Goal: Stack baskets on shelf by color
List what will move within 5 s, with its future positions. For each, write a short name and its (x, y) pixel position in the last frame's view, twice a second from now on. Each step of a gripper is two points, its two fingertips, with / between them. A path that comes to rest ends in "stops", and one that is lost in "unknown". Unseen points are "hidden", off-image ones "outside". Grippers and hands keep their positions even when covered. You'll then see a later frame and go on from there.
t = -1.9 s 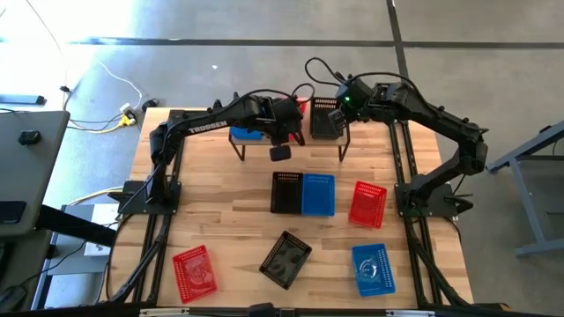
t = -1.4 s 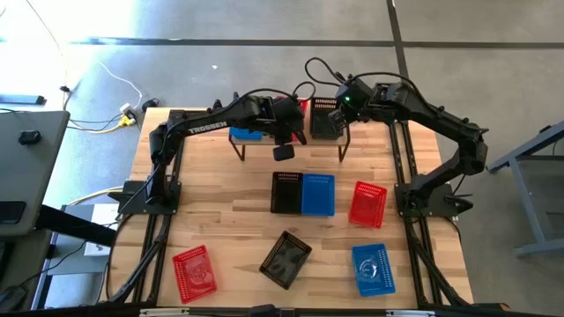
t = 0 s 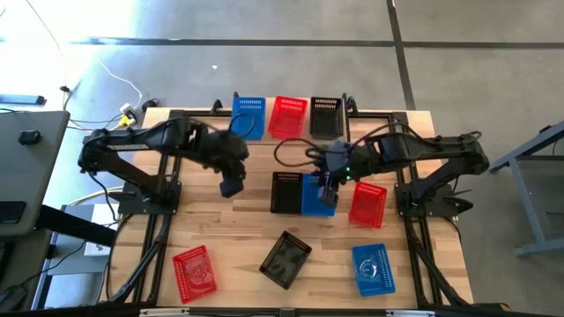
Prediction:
black plastic basket: (286, 193) (286, 193) (286, 193) (287, 192) (287, 191) (287, 191) (285, 195) (283, 193) (284, 183) (309, 142) (340, 104)
robot's left gripper: (244, 168)/(246, 172) (232, 185)/(233, 189) (224, 196)/(225, 200) (222, 202)/(222, 206) (222, 201)/(222, 206) (222, 201)/(222, 206) (222, 201)/(221, 206) (223, 197)/(223, 202) (224, 195)/(223, 200) (226, 189)/(225, 194) (230, 167)/(231, 172)
robot's right gripper: (310, 184)/(312, 177) (292, 209)/(292, 197) (287, 220)/(286, 210) (286, 219)/(286, 210) (285, 212)/(286, 203) (285, 217)/(286, 208) (285, 216)/(285, 215) (278, 219)/(278, 219) (285, 206)/(285, 206) (308, 167)/(308, 167) (341, 122)/(341, 122)

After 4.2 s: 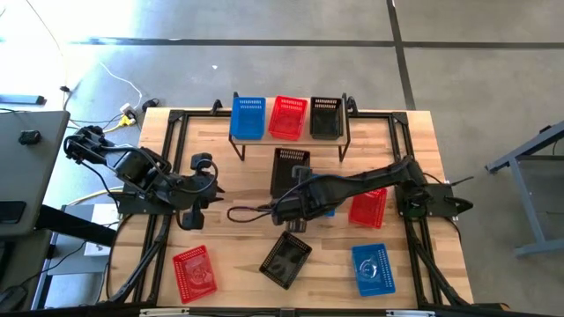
black plastic basket: (290, 173) (322, 121) (352, 92) (327, 108) (326, 110) (326, 112) stops
robot's left gripper: (224, 193)/(224, 199) (228, 181)/(228, 186) (234, 157)/(236, 162) (237, 142)/(239, 147) (237, 140)/(239, 144) (237, 140)/(239, 144) (237, 140)/(239, 145) (237, 140)/(239, 145) (237, 140)/(239, 144) (238, 143)/(240, 148) (239, 148)/(241, 158)
robot's right gripper: (290, 195)/(290, 195) (320, 147)/(320, 147) (345, 122)/(345, 122) (327, 130)/(327, 130) (327, 130)/(327, 130) (329, 130)/(329, 130) (330, 130)/(330, 130) (331, 129)/(331, 126) (329, 131)/(331, 124) (325, 153)/(328, 147) (327, 170)/(333, 168)

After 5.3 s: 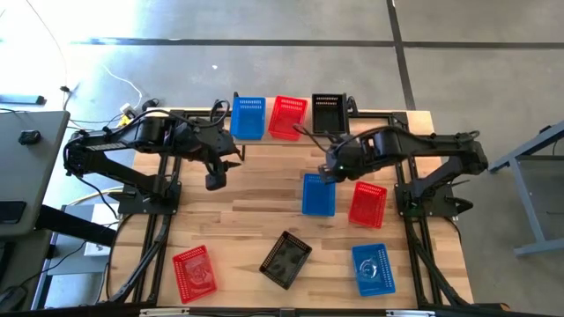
blue plastic basket: (318, 195) (318, 195) (318, 194) (318, 194) (316, 192) (302, 185) (295, 180) (292, 175) (289, 173) (284, 176) (280, 178)
robot's left gripper: (240, 153)/(241, 164) (240, 153)/(241, 164) (240, 153)/(241, 164) (240, 153)/(241, 163) (243, 155)/(244, 165) (248, 165)/(249, 176) (260, 179)/(260, 190) (273, 191)/(272, 202) (277, 194)/(276, 204) (277, 191)/(276, 201) (273, 199)/(273, 200)
robot's right gripper: (334, 175)/(340, 173) (332, 190)/(339, 190) (331, 195)/(337, 195) (334, 200)/(337, 199) (328, 195)/(329, 195) (313, 186)/(313, 186) (310, 182)/(310, 182) (306, 179)/(306, 179) (302, 177)/(302, 177) (295, 183)/(295, 183) (292, 185)/(292, 185)

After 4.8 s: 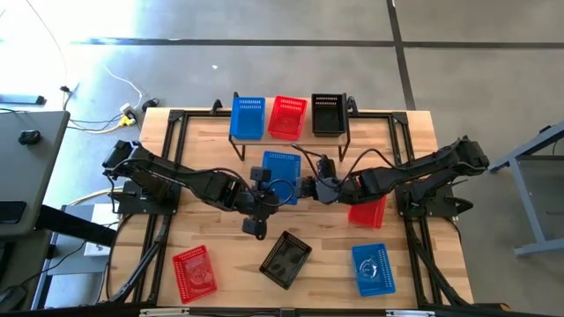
blue plastic basket: (280, 178) (279, 179) (269, 170) (260, 147) (251, 124) (246, 111) (247, 113) stops
robot's left gripper: (274, 198)/(274, 200) (269, 201)/(269, 201) (257, 190)/(257, 190) (243, 155)/(243, 155) (237, 130)/(237, 130) (239, 127)/(239, 127) (242, 128)/(242, 128) (242, 125)/(242, 131) (242, 119)/(243, 130) (243, 132)/(242, 143) (243, 139)/(242, 150)
robot's right gripper: (294, 184)/(294, 184) (290, 184)/(293, 184) (290, 179)/(296, 177) (302, 166)/(307, 161) (313, 149)/(317, 144) (314, 149)/(318, 143) (316, 148)/(320, 142) (319, 164)/(323, 159) (336, 194)/(341, 189) (354, 205)/(362, 203) (367, 208)/(377, 208)

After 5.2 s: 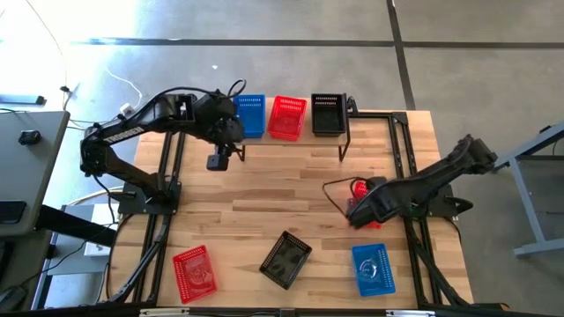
red plastic basket: (368, 204) (368, 204) (366, 205) (361, 206) (357, 207) (334, 202) (312, 195) (301, 188) (295, 184) (290, 186) (290, 185)
robot's left gripper: (244, 140)/(242, 151) (246, 141)/(244, 153) (249, 139)/(247, 151) (250, 144)/(248, 156) (254, 151)/(252, 163) (256, 158)/(255, 170) (265, 175)/(263, 186) (277, 199)/(274, 210) (283, 206)/(280, 215) (280, 201)/(278, 208) (279, 206)/(279, 206)
robot's right gripper: (370, 209)/(380, 209) (378, 204)/(388, 204) (380, 208)/(390, 209) (376, 212)/(383, 213) (370, 212)/(370, 212) (346, 205)/(346, 205) (325, 201)/(325, 201) (313, 193)/(313, 193) (304, 190)/(304, 190) stops

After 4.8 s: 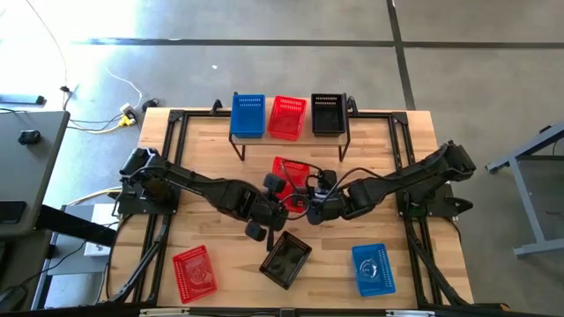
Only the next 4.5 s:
red plastic basket: (290, 185) (290, 184) (292, 179) (292, 148) (289, 123) (285, 100) (286, 104) (288, 109) stops
robot's left gripper: (279, 206)/(279, 206) (278, 206)/(278, 206) (279, 199)/(279, 199) (280, 173)/(280, 173) (277, 136)/(277, 136) (275, 122)/(275, 122) (274, 123)/(274, 123) (277, 126)/(277, 126) (279, 124)/(279, 125) (279, 121)/(279, 129)
robot's right gripper: (300, 192)/(300, 192) (298, 189)/(302, 188) (307, 171)/(316, 169) (319, 156)/(327, 152) (329, 149)/(336, 143) (331, 145)/(338, 139) (331, 139)/(339, 134) (331, 139)/(339, 134) stops

